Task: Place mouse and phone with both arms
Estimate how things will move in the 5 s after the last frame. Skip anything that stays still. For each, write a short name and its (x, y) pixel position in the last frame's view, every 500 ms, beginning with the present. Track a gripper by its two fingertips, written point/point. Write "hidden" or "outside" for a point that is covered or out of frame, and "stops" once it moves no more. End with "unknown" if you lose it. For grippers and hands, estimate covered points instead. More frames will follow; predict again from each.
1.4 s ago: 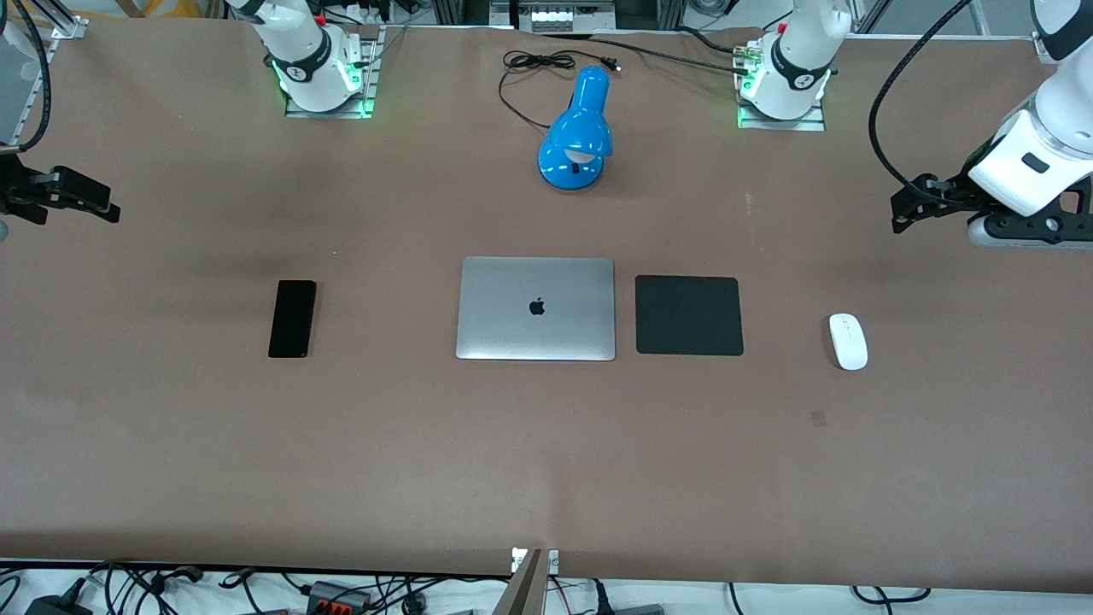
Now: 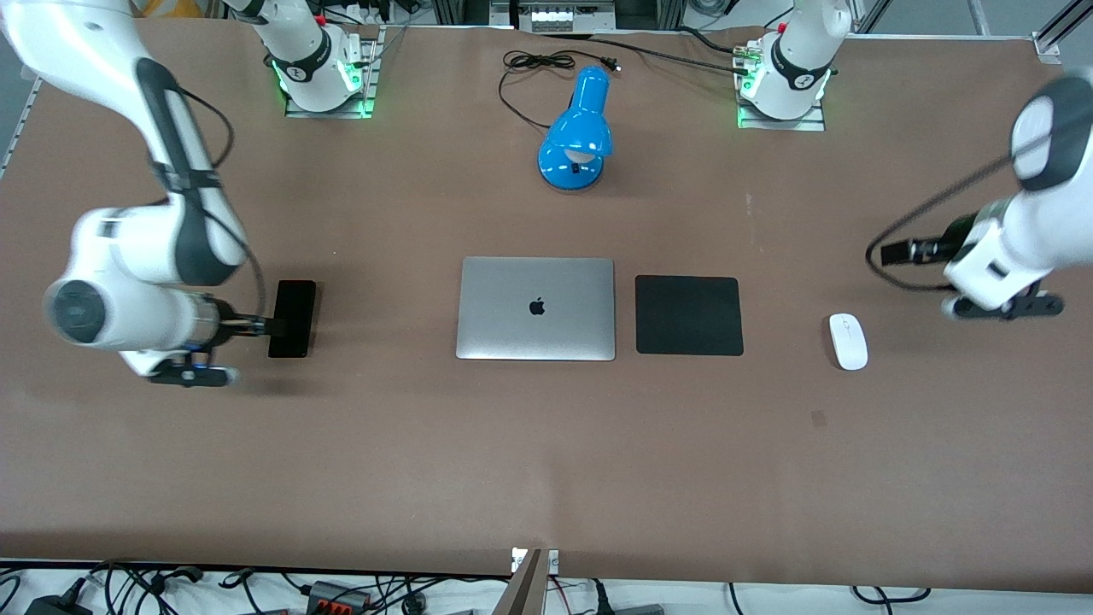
black phone: (292, 318) (292, 318) (292, 318) (292, 318) (292, 318) (300, 326) (360, 327) (403, 323) stops
white mouse: (847, 340) (847, 340) (847, 340) (854, 334) (868, 322) (836, 308) hidden (687, 313) stops
robot's left gripper: (885, 260)/(944, 257) (860, 321)/(910, 319) (836, 345)/(881, 344) (828, 350)/(865, 350) (844, 347)/(874, 347) (828, 319)/(863, 322) (711, 299)/(745, 300) (676, 312)/(705, 313) (669, 317)/(698, 317) (667, 318)/(710, 318) (689, 322)/(739, 320)
robot's right gripper: (229, 324)/(276, 327) (263, 319)/(306, 322) (267, 312)/(309, 316) (269, 311)/(310, 315) (272, 308)/(313, 313) (278, 314)/(312, 318) (357, 322)/(392, 324) (385, 317)/(420, 317) (341, 352)/(387, 355) (193, 323)/(243, 339) (94, 215)/(153, 227)

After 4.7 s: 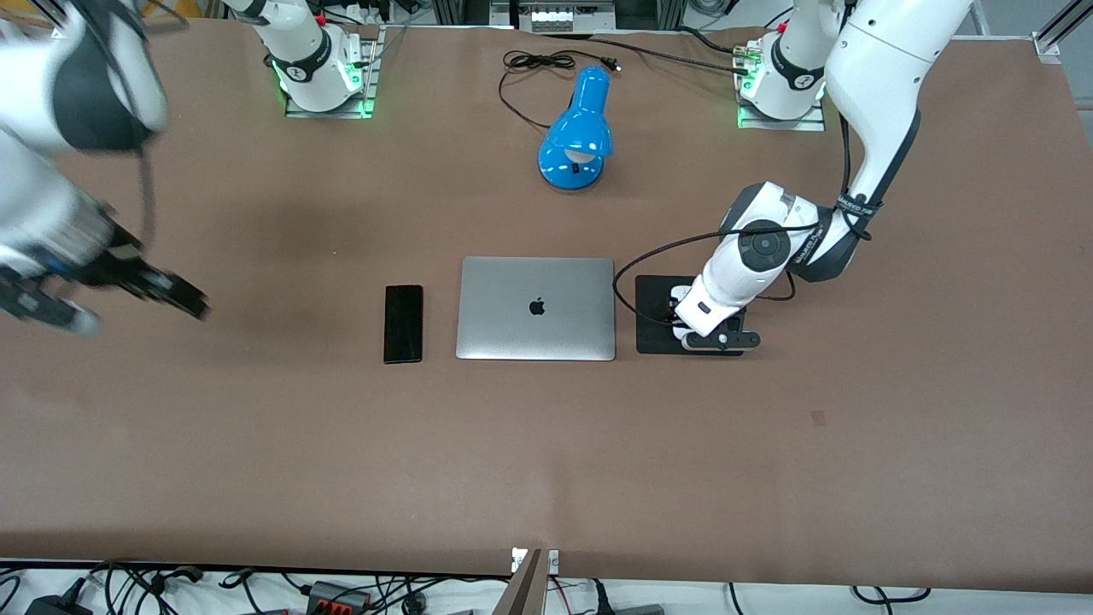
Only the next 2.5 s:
robot's left gripper: (667, 321)/(711, 321) (718, 306)/(773, 304) (800, 270)/(867, 275) (885, 216)/(955, 223) (902, 238)/(971, 243) unknown
robot's right gripper: (148, 293)/(200, 310) (87, 218)/(146, 230) (45, 226)/(106, 241) stops

